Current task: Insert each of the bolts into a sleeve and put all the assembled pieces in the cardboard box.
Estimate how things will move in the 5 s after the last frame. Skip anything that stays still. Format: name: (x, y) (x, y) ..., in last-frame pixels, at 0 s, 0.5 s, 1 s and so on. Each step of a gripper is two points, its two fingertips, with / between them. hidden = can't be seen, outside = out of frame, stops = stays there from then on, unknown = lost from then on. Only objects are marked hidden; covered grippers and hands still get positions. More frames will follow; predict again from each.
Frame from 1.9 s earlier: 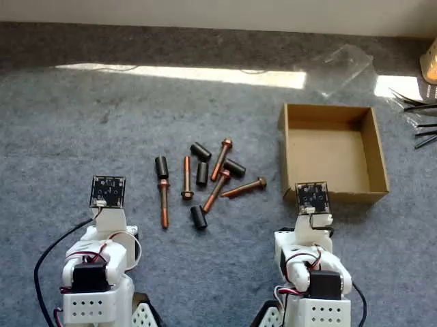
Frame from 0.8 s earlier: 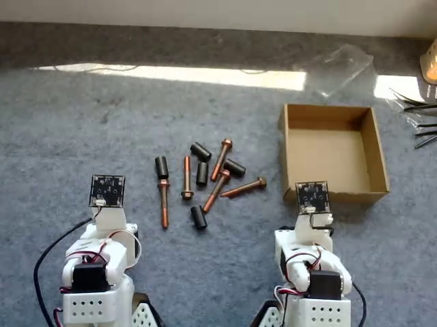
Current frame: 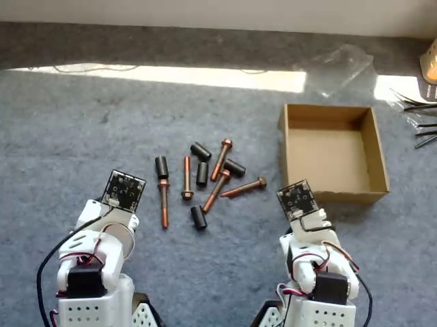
black sleeve: (234, 168) (234, 168) (234, 168) (234, 168) (234, 168) (234, 168) (234, 168) (234, 168) (236, 168) (241, 166) (252, 158)
left gripper: (113, 211)/(117, 213) (106, 192)/(111, 194) (102, 179)/(107, 181) (125, 179)/(129, 180) (116, 178)/(120, 178) (111, 176)/(116, 176) (95, 176)/(100, 175) (87, 176)/(92, 175) stops
right gripper: (296, 224)/(300, 223) (304, 210)/(308, 209) (304, 188)/(308, 187) (280, 166)/(286, 164) (252, 159)/(263, 154) (235, 168)/(248, 157) (231, 172)/(243, 158) (231, 174)/(240, 161) (232, 174)/(240, 162) (237, 172)/(245, 160) (247, 163)/(256, 152)

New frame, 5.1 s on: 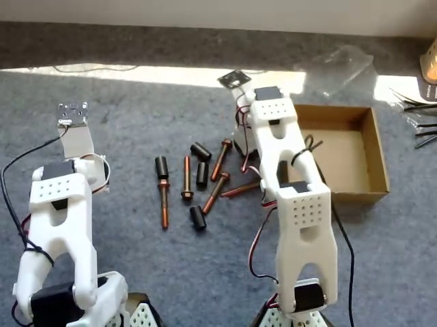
black sleeve: (255, 156) (255, 155) (265, 142) hidden hidden hidden hidden (287, 198) stops
left gripper: (89, 178)/(94, 178) (90, 179)/(95, 178) (98, 180)/(103, 180) (113, 178)/(119, 179) (132, 174)/(137, 176) (161, 165)/(169, 169) (190, 155)/(201, 161) (214, 147)/(226, 155) (214, 147)/(228, 153) stops
right gripper: (249, 161)/(258, 150) (250, 160)/(259, 149) (259, 146)/(269, 136) (279, 156)/(290, 148) (293, 166)/(306, 159) (288, 177)/(301, 171) (283, 188)/(297, 184) (279, 198)/(294, 193) stops

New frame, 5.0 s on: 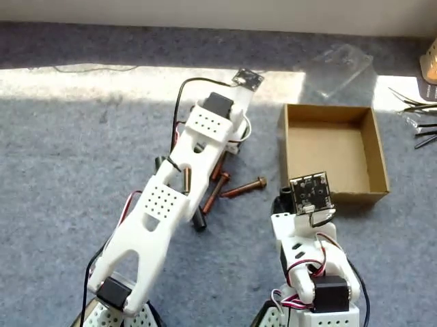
black sleeve: (287, 198) (287, 198) (287, 198) (286, 197) (284, 197) (282, 196) (270, 196) (254, 187) (239, 176) (231, 168) (226, 170)
copper-colored bolt: (221, 159) (221, 159) (221, 159) hidden hidden hidden hidden hidden hidden hidden (184, 117)
left gripper: (215, 148)/(231, 153) (218, 149)/(229, 153) (219, 149)/(228, 153) (219, 147)/(227, 150) (218, 142)/(226, 146) (217, 138)/(225, 142) (210, 134)/(218, 138) (195, 134)/(203, 138) (181, 134)/(189, 139) (177, 127)/(186, 131) (181, 112)/(191, 117)
right gripper: (279, 198)/(294, 193) (279, 198)/(294, 193) (279, 198)/(294, 193) (278, 197)/(292, 193) (276, 197)/(291, 192) (274, 196)/(289, 192) (262, 198)/(276, 191) (245, 190)/(260, 182) (230, 178)/(246, 170) (222, 168)/(239, 161) (216, 170)/(234, 165)

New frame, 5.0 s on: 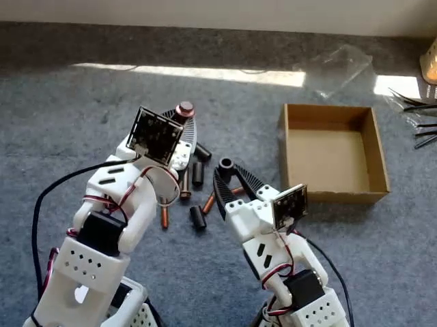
black sleeve: (226, 170) (225, 170) (223, 172) (219, 176) stops
copper-colored bolt: (184, 117) (194, 111) (207, 127) (211, 133) (211, 136) (213, 141) (215, 148) (215, 152) (217, 157) (218, 161) (217, 168)
left gripper: (181, 112)/(191, 117) (189, 106)/(202, 109) (201, 121)/(215, 125) (206, 127)/(220, 131) (206, 129)/(220, 134) (208, 136)/(221, 140) (210, 143)/(223, 146) (210, 146)/(224, 150) (211, 151)/(225, 155) (212, 155)/(226, 159) (208, 152)/(239, 164)
right gripper: (216, 170)/(234, 165) (216, 171)/(233, 166) (214, 174)/(230, 167) (211, 181)/(225, 169) stops

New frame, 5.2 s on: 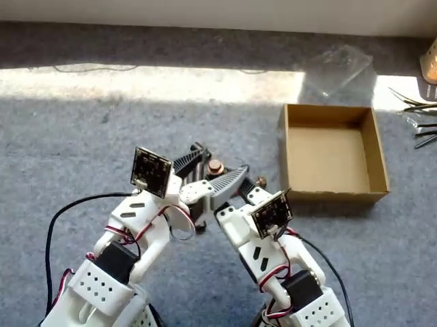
black sleeve: (217, 176) (226, 173) (237, 175) (269, 176) (297, 158) hidden hidden (307, 149) (308, 151) hidden hidden
copper-colored bolt: (216, 172) (225, 170) (236, 172) (269, 175) (297, 158) (305, 151) (306, 153) (307, 156) (308, 158) hidden hidden
left gripper: (206, 149)/(248, 167) (168, 121)/(197, 129) (107, 126)/(111, 127) (116, 143)/(120, 143) (112, 154)/(116, 154) (107, 160)/(111, 160) stops
right gripper: (210, 180)/(225, 169) (217, 172)/(234, 165) (228, 174)/(245, 168) (260, 174)/(278, 169) (288, 157)/(305, 153) (300, 147)/(315, 146) (301, 147)/(316, 146) (301, 149)/(316, 149) (302, 146)/(322, 146) (274, 135)/(291, 132) (254, 131)/(267, 127)

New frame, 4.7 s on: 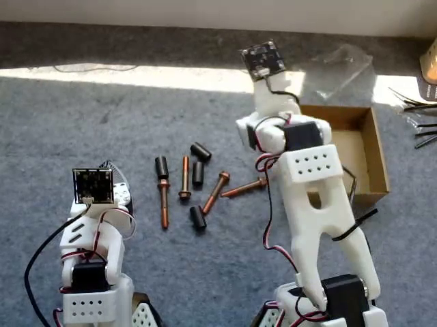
black sleeve: (198, 173) (198, 173) (198, 173) (198, 173) (198, 173) (198, 173) (198, 170) (200, 161) (201, 153) hidden hidden
left gripper: (106, 161)/(111, 161) (106, 161)/(111, 161) (106, 161)/(111, 161) (97, 162)/(101, 162) (83, 164)/(88, 164) (81, 165)/(85, 165) (81, 165)/(85, 165) (81, 165)/(85, 165) (81, 165)/(85, 165) (92, 163)/(96, 163) (108, 161)/(112, 161)
right gripper: (260, 129)/(274, 125) (250, 131)/(262, 127) (212, 143)/(225, 138) (190, 158)/(205, 152) (190, 171)/(207, 166) (191, 174)/(207, 170) (192, 171)/(206, 168) (194, 162)/(207, 159) (195, 153)/(207, 149) (208, 145)/(220, 140) (232, 161)/(246, 156)

